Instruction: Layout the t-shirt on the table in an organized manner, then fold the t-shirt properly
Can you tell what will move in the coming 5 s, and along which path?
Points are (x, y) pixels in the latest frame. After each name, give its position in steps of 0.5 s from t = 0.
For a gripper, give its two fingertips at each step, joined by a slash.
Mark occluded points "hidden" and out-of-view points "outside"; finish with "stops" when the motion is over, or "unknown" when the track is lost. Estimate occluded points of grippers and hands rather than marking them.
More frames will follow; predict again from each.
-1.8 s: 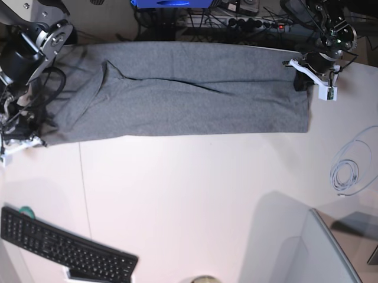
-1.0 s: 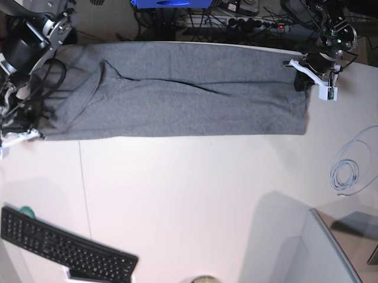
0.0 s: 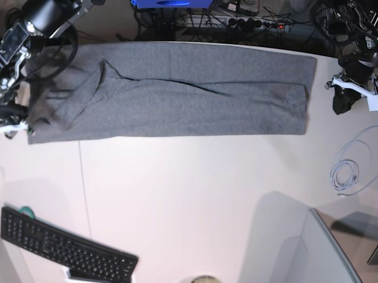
grey t-shirt: (167, 91) (167, 91) (168, 91) (189, 97) (189, 100) (179, 98) (175, 98) (172, 98) (164, 97) stops
robot's left gripper: (339, 112)/(336, 112) (322, 94)/(300, 103) (292, 102)/(286, 104) (321, 123)/(320, 123) (309, 119)/(307, 119) (241, 133)/(239, 133) (219, 125)/(217, 125) (217, 126)/(215, 125) (204, 119)/(186, 114) (194, 116)/(169, 104) (327, 105)/(327, 105)
robot's right gripper: (9, 140)/(1, 134) (34, 132)/(26, 128) (33, 132)/(24, 127) (29, 136)/(20, 132) (30, 133)/(20, 129) (29, 134)/(20, 130) (29, 134)/(20, 130) (29, 134)/(20, 130) (29, 137)/(20, 133) (29, 141)/(20, 137) (139, 115)/(128, 119)

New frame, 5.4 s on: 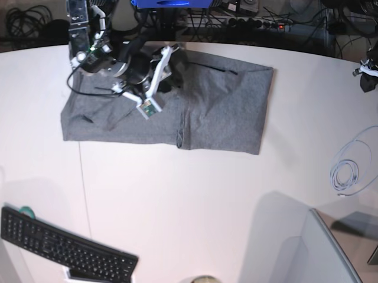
robot's left gripper: (365, 89)/(365, 90) (357, 77)/(357, 77) (355, 73)/(355, 73) (349, 66)/(349, 66) (349, 66)/(349, 66) (349, 71)/(349, 71) (349, 73)/(349, 73) (349, 73)/(349, 73) (349, 73)/(349, 73) (326, 79)/(326, 79) (301, 89)/(301, 89)
robot's right gripper: (181, 86)/(171, 91) (189, 71)/(180, 76) (192, 77)/(177, 86) (194, 74)/(190, 77) (191, 73)/(190, 74) (188, 68)/(187, 69) (190, 64)/(189, 65) (190, 60)/(189, 61) (193, 54)/(182, 65) (120, 105)/(102, 110) (49, 108)/(34, 99)

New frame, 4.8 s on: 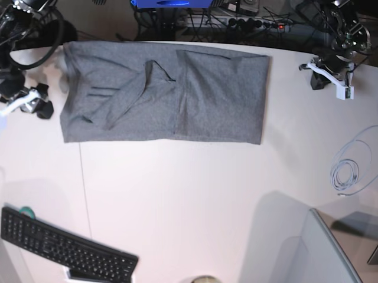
grey t-shirt: (164, 93) (164, 93) (164, 93) (164, 93) (161, 94) (156, 98) (164, 100) (180, 99) (182, 99) (186, 99) (188, 100)
robot's left gripper: (314, 87)/(314, 87) (293, 96)/(293, 96) (286, 104)/(285, 104) (270, 105)/(270, 105) (254, 106)/(254, 106) (238, 113)/(238, 113) (237, 113)/(236, 113) (230, 113)/(230, 113) stops
robot's right gripper: (47, 120)/(32, 114) (67, 98)/(53, 91) (102, 93)/(86, 91) (104, 98)/(91, 96) (102, 106)/(96, 105) (94, 118)/(93, 118) (119, 121)/(118, 121) (171, 115)/(170, 115) (177, 117)/(175, 117) (188, 120)/(187, 120) (194, 120)/(192, 120)

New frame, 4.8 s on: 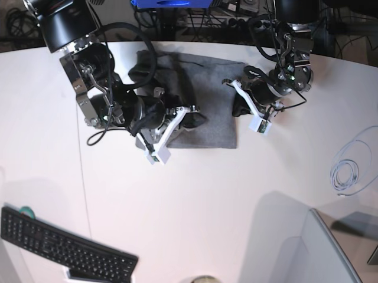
grey t-shirt: (187, 100) (189, 100) (190, 101) (195, 101) (199, 102) stops
robot's left gripper: (230, 113)/(230, 113) (231, 113)/(231, 113) (239, 113)/(239, 113) (302, 99)/(302, 99) (291, 87)/(291, 87) (247, 102)/(247, 102) (247, 104)/(247, 104) (309, 97)/(309, 97) (345, 80)/(345, 80) (344, 78)/(344, 78) (343, 77)/(343, 77)
robot's right gripper: (189, 123)/(187, 123) (197, 121)/(196, 121) (203, 125)/(190, 125) (218, 118)/(199, 121) (228, 114)/(208, 119) (227, 119)/(207, 126) (255, 107)/(236, 117) (271, 113)/(252, 126) (218, 148)/(215, 150) (182, 107)/(182, 107) (214, 125)/(214, 125)

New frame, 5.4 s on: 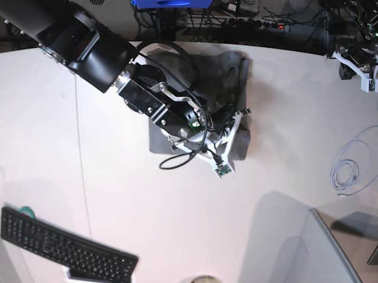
grey t-shirt: (199, 105) (199, 106) (200, 106) (200, 106) (200, 106) (200, 106) (200, 106) (201, 106) (203, 109) (206, 115) (191, 114)
robot's left gripper: (343, 77)/(342, 77) (339, 74)/(339, 74) (307, 86)/(307, 86) (263, 87)/(263, 87) (291, 89)/(291, 89) (297, 90)/(297, 90) (290, 103)/(273, 101) (256, 104)/(227, 100) (243, 113)/(240, 112) (224, 146)/(223, 142) (176, 145)/(175, 142)
robot's right gripper: (226, 143)/(226, 143) (238, 153)/(238, 153) (207, 88)/(207, 88) (211, 76)/(211, 76) (230, 66)/(230, 66) (249, 76)/(249, 76) (146, 144)/(145, 144) (125, 141)/(125, 141) (98, 139)/(97, 139) (83, 135)/(82, 135) (72, 117)/(72, 117)

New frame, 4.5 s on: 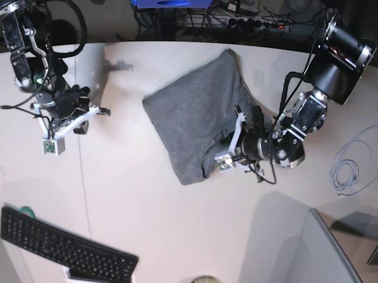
grey t-shirt: (207, 116) (192, 114) (181, 113) (176, 113) (176, 114) (173, 118) stops
robot's left gripper: (226, 144)/(225, 140) (176, 145)/(176, 141) (181, 147)/(180, 143) (176, 142)/(175, 139) (180, 150)/(178, 141) (178, 187)/(173, 163) (219, 220)/(209, 198) (292, 101)/(292, 101) (280, 26)/(280, 26) outside outside
robot's right gripper: (82, 136)/(82, 136) (75, 118)/(75, 118) (71, 113)/(70, 113) (70, 114)/(70, 114) (70, 115)/(70, 115) (70, 117)/(70, 117) (70, 116)/(69, 116) (59, 95)/(59, 95) (74, 5)/(73, 5) outside outside

